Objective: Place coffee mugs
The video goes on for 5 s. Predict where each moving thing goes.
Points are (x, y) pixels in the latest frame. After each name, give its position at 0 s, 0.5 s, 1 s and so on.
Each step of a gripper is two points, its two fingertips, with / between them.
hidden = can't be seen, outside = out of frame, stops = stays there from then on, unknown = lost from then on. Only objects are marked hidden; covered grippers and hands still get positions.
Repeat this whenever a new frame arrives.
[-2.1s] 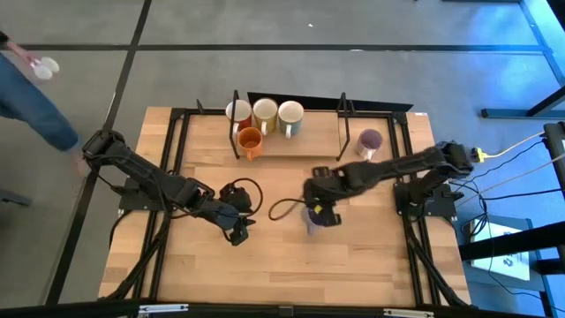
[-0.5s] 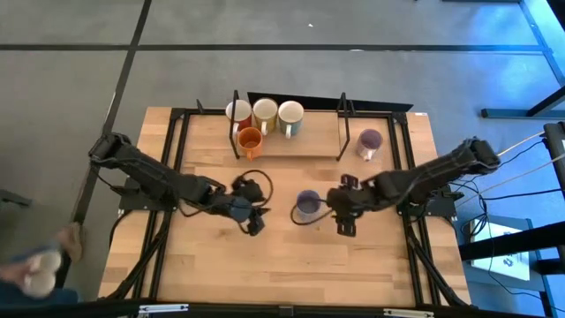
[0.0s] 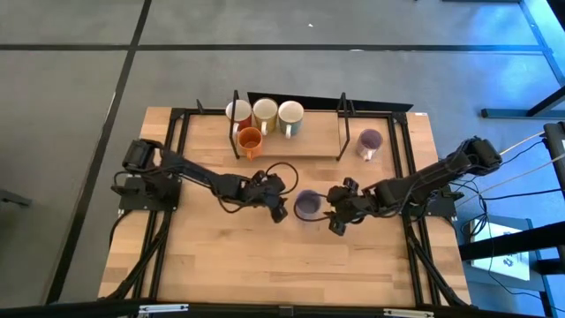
lavender mug: (308, 205) (308, 205) (308, 205) (308, 205) (307, 202) (305, 193) (297, 172) (289, 151) (280, 143) (275, 142) (275, 142)
robot's left gripper: (283, 192)/(287, 200) (293, 200)/(297, 208) (284, 202)/(287, 210) (277, 201)/(279, 210) (271, 203)/(274, 211) (270, 202)/(272, 210) (254, 190)/(256, 199) (244, 183)/(245, 193) stops
robot's right gripper: (324, 213)/(328, 200) (321, 198)/(327, 186) (321, 214)/(326, 202) (314, 230)/(320, 219) (303, 220)/(312, 212) (310, 212)/(311, 211) (310, 206)/(311, 205) (293, 168)/(294, 167) (278, 160)/(280, 159) stops

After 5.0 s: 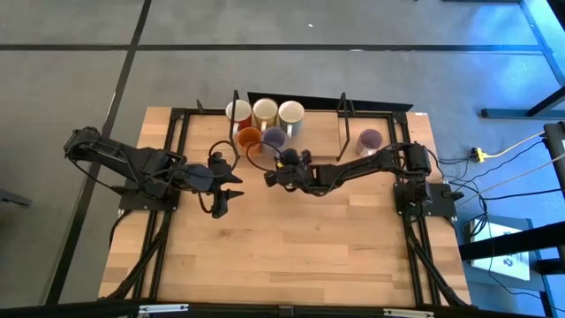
white mug with purple interior: (369, 144) (369, 144) (369, 144) (369, 144) (369, 144) (369, 144) (369, 144) (369, 144) (368, 146) (367, 148) (354, 149)
robot's right gripper: (276, 157)/(277, 156) (271, 157)/(275, 154) (265, 161)/(272, 156) (272, 158)/(280, 152) (304, 151)/(312, 144) (356, 138)/(365, 134) (370, 155)/(379, 152) (365, 155)/(374, 154) (368, 153)/(370, 153) (372, 154)/(373, 154) (364, 173)/(366, 173)

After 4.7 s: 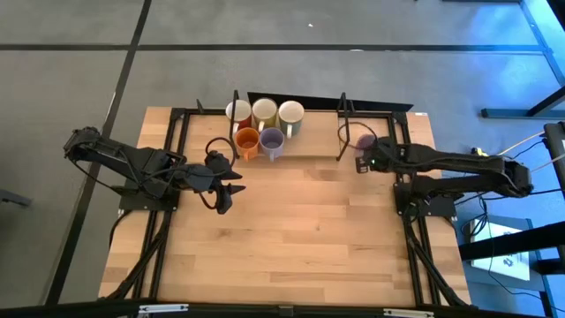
white mug with purple interior: (366, 148) (346, 150) (326, 152) (310, 150) (302, 143) (296, 141) stops
robot's left gripper: (243, 178)/(245, 188) (243, 179)/(245, 188) (242, 179)/(245, 188) (242, 179)/(245, 188) (243, 179)/(245, 188) (243, 177)/(246, 186) (243, 177)/(246, 187) (243, 177)/(246, 187) (243, 177)/(246, 187) (241, 185)/(240, 188) (233, 184)/(233, 186)
robot's right gripper: (370, 159)/(372, 159) (359, 180)/(360, 180) (336, 181)/(337, 181) (314, 158)/(316, 158) (308, 155)/(310, 154) (301, 154)/(303, 153) (296, 152)/(302, 150) (292, 154)/(299, 152) (297, 155)/(303, 151) (313, 168)/(313, 167) (338, 177)/(338, 177)

